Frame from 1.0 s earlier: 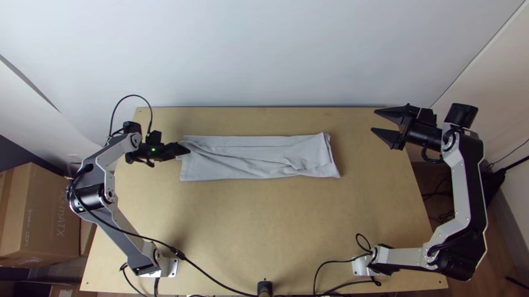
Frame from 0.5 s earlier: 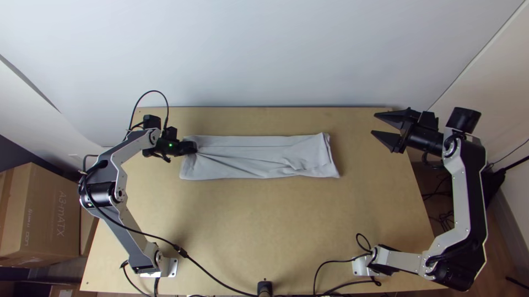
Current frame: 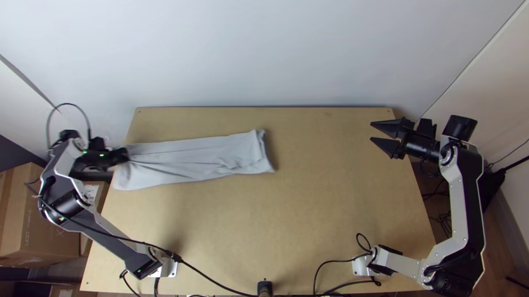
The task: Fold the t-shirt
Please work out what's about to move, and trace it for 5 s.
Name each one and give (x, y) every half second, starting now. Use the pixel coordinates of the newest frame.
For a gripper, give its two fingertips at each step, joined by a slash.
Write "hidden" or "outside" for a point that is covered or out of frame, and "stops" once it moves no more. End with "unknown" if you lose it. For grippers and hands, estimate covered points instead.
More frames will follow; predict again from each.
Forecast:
light grey t-shirt: (197, 159) (202, 158) (206, 156) (215, 155) (217, 155) (219, 155) (219, 155) (219, 155) (220, 156) (220, 156) (227, 154)
robot's left gripper: (122, 161)/(138, 153) (110, 139)/(137, 144) (170, 135)/(192, 146) (205, 125)/(227, 137) (230, 135)/(249, 149) (244, 122)/(265, 134) (174, 92)/(202, 91) (138, 108)/(166, 102) (134, 109)/(161, 102) (133, 108)/(161, 102) (123, 109)/(151, 103)
robot's right gripper: (370, 121)/(370, 137) (365, 125)/(367, 140) (365, 130)/(367, 144) (363, 135)/(365, 149) (362, 139)/(365, 152) (311, 159)/(329, 164) (251, 143)/(274, 138) (218, 148)/(237, 136) (252, 167)/(271, 156) (252, 126)/(269, 132) (246, 136)/(261, 142)

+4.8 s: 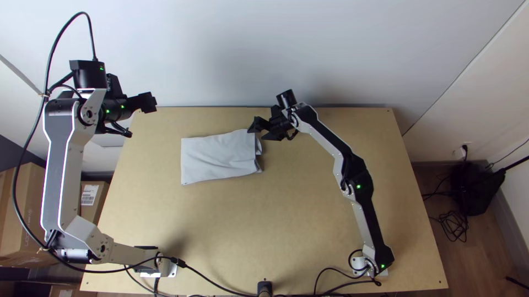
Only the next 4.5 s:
light grey t-shirt: (220, 156) (238, 151) (257, 146) (298, 137) (353, 130) (369, 131) stops
robot's left gripper: (127, 109)/(156, 102) (122, 110)/(151, 103) (119, 112)/(147, 104) (119, 114)/(147, 106) (119, 115)/(147, 107) (115, 113)/(143, 105) (87, 124)/(119, 115) (86, 164)/(122, 159) (122, 183)/(151, 180) (137, 185)/(161, 182)
robot's right gripper: (247, 130)/(262, 136) (233, 144)/(248, 149) (242, 144)/(257, 150) (315, 126)/(327, 136) (380, 127)/(389, 140) (426, 125)/(439, 139) (476, 69)/(514, 76) (467, 141)/(523, 148) (428, 168)/(459, 177) (389, 177)/(411, 187)

